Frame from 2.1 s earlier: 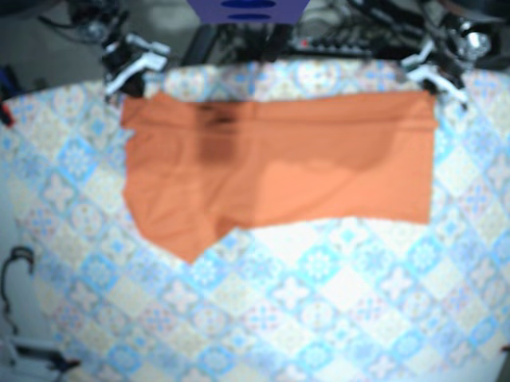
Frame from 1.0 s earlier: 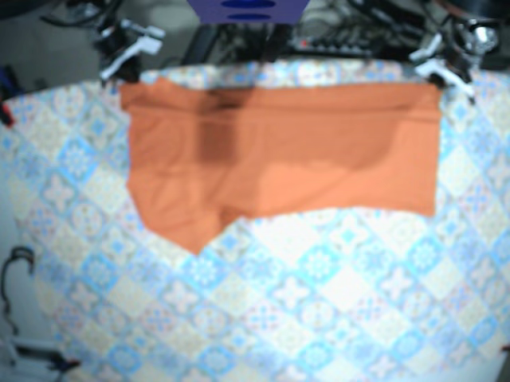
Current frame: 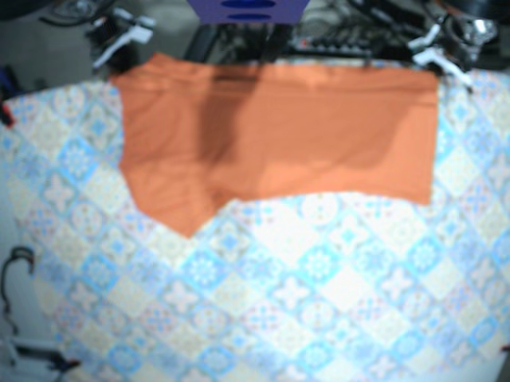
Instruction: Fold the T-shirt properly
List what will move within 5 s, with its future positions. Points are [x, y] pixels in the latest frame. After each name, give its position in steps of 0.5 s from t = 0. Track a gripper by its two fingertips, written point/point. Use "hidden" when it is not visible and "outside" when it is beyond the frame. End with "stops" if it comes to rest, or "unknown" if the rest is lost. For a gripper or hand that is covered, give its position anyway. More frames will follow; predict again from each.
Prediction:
orange T-shirt: [266, 136] [266, 136] [266, 136] [266, 136] [266, 136] [267, 137] [267, 137] [256, 134] stops
robot's left gripper: [449, 75]/[448, 74] [448, 75]/[448, 74] [450, 81]/[446, 68] [451, 81]/[446, 68] [451, 81]/[447, 68] [451, 81]/[447, 68] [456, 74]/[451, 61] stops
robot's right gripper: [119, 68]/[118, 69] [119, 68]/[119, 68] [121, 64]/[118, 72] [117, 64]/[114, 72] [114, 64]/[111, 72] [122, 82]/[119, 90] [134, 93]/[132, 101] [108, 90]/[106, 98] [103, 84]/[101, 92] [105, 82]/[103, 90] [100, 86]/[98, 94]

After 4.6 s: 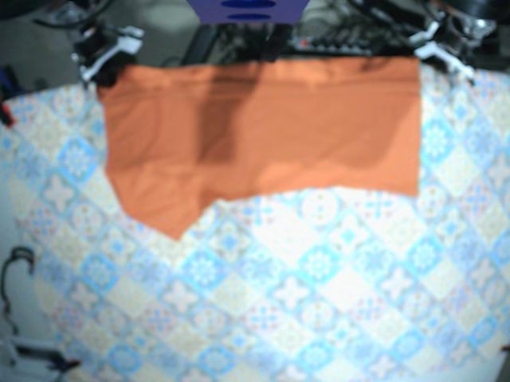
robot's left gripper: [454, 74]/[450, 60] [454, 75]/[450, 62] [473, 87]/[466, 74] outside outside/[504, 245] [476, 234]/[463, 235] [445, 222]/[436, 228] [422, 206]/[414, 213] [419, 192]/[411, 199] stops
robot's right gripper: [105, 80]/[103, 88] [92, 82]/[89, 90] [53, 106]/[48, 113] outside [9, 242]/outside [42, 275]/[33, 275] [121, 247]/[113, 248] [142, 209]/[135, 213] [142, 207]/[136, 212] [139, 209]/[132, 214] [139, 197]/[132, 200]

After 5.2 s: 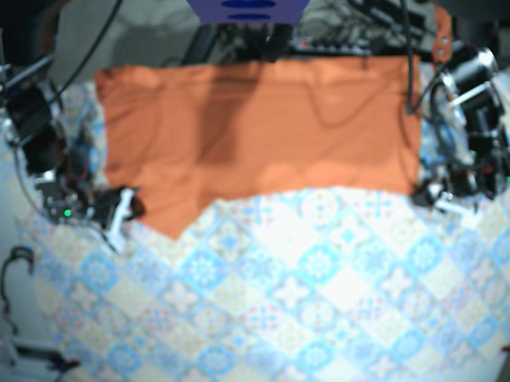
robot's right gripper: [143, 198]/[136, 202] [134, 212]/[127, 215] [126, 206]/[119, 209] [131, 201]/[124, 204] [144, 202]/[137, 205] [141, 203]/[134, 206] [131, 202]/[124, 206] [132, 205]/[121, 210] [141, 217]/[130, 222] [145, 205]/[134, 211] [158, 201]/[147, 206]

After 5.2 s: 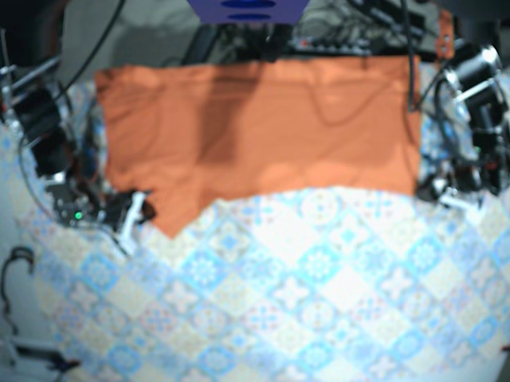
robot's left gripper: [425, 182]/[417, 189] [419, 169]/[411, 176] [409, 170]/[401, 177] [418, 165]/[410, 172] [419, 163]/[412, 170] [406, 170]/[399, 178] [406, 170]/[399, 178] [404, 172]/[404, 173] [413, 170]/[412, 170] [421, 160]/[421, 160] [417, 170]/[416, 170]
robot's right gripper: [156, 202]/[149, 205] [159, 202]/[157, 204] [159, 202]/[157, 204] [159, 202]/[157, 204] [159, 202]/[157, 203] [159, 202]/[157, 203] [159, 200]/[157, 201] [159, 199]/[157, 201] [162, 200]/[161, 201] [144, 205]/[142, 206] [124, 195]/[122, 196]

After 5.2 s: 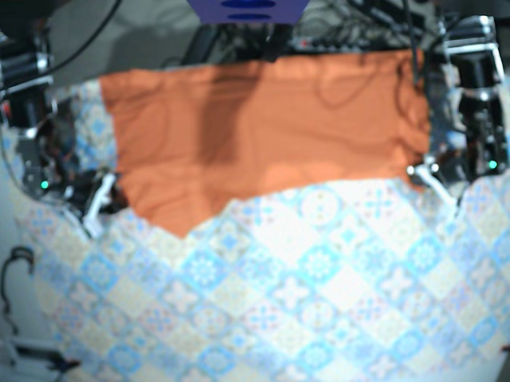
orange T-shirt: [258, 131] [258, 131] [258, 131] [258, 131] [258, 131] [255, 137] [251, 136] [247, 130] [243, 119] [240, 113] [237, 110]
robot's left gripper: [415, 170]/[414, 170] [415, 170]/[414, 169] [414, 165]/[414, 165] [414, 165]/[413, 165] [414, 165]/[413, 165] [414, 164]/[413, 164] [411, 162]/[411, 162] [408, 146]/[408, 146] [409, 135]/[408, 135] [408, 125]/[407, 124] [407, 116]/[406, 116]
robot's right gripper: [128, 195]/[122, 198] [153, 202]/[140, 211] [155, 198]/[141, 207] [175, 203]/[162, 213] [167, 206]/[165, 208] [160, 218]/[159, 219] [134, 212]/[134, 213] [122, 195]/[122, 195] [114, 176]/[113, 177] [106, 156]/[105, 156] [109, 149]/[108, 150]

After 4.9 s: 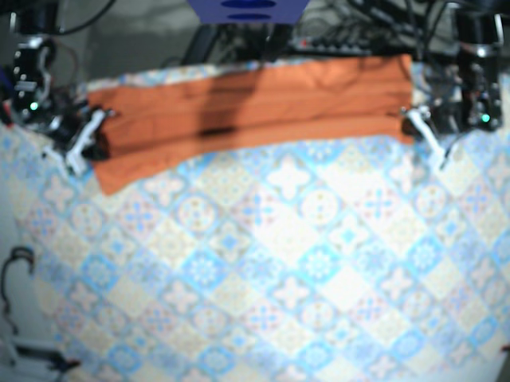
orange T-shirt: [238, 111] [234, 106] [236, 103] [238, 101] stops
robot's left gripper: [407, 120]/[407, 120] [400, 105]/[399, 105] [400, 104]/[399, 103] [398, 106]/[397, 105] stops
robot's right gripper: [108, 149]/[107, 149] [104, 142]/[103, 143] [112, 124]/[111, 124] [124, 112]/[123, 112] [124, 110]/[123, 110] [127, 106]/[126, 107] [129, 97]/[128, 97] [125, 113]/[124, 113] [125, 103]/[123, 104] [125, 91]/[124, 91] [132, 80]/[131, 80]

